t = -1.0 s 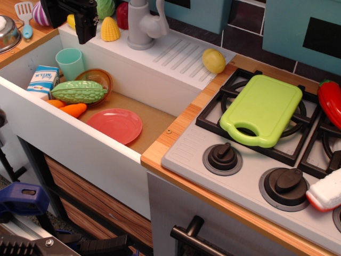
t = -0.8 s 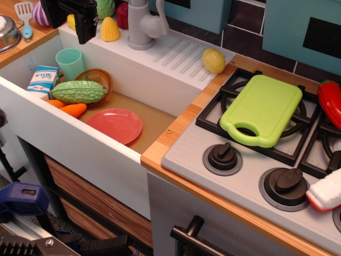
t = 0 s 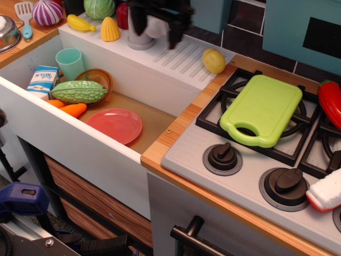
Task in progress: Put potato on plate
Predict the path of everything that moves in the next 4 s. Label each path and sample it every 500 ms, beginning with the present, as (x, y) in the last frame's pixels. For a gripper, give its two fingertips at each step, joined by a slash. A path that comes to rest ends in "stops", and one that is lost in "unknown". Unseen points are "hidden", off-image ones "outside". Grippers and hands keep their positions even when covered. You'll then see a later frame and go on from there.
yellow potato: (214, 61) (214, 61) (214, 61) (206, 59) (205, 59) (204, 60) (186, 66) (128, 68) (90, 93)
black robot gripper: (139, 35)/(172, 49) (184, 45)/(216, 58) (199, 49)/(231, 61) (188, 57)/(219, 68) (191, 58)/(222, 69) (192, 66)/(216, 73) (174, 71)/(196, 81) (115, 72)/(137, 86) (79, 96)/(99, 108)

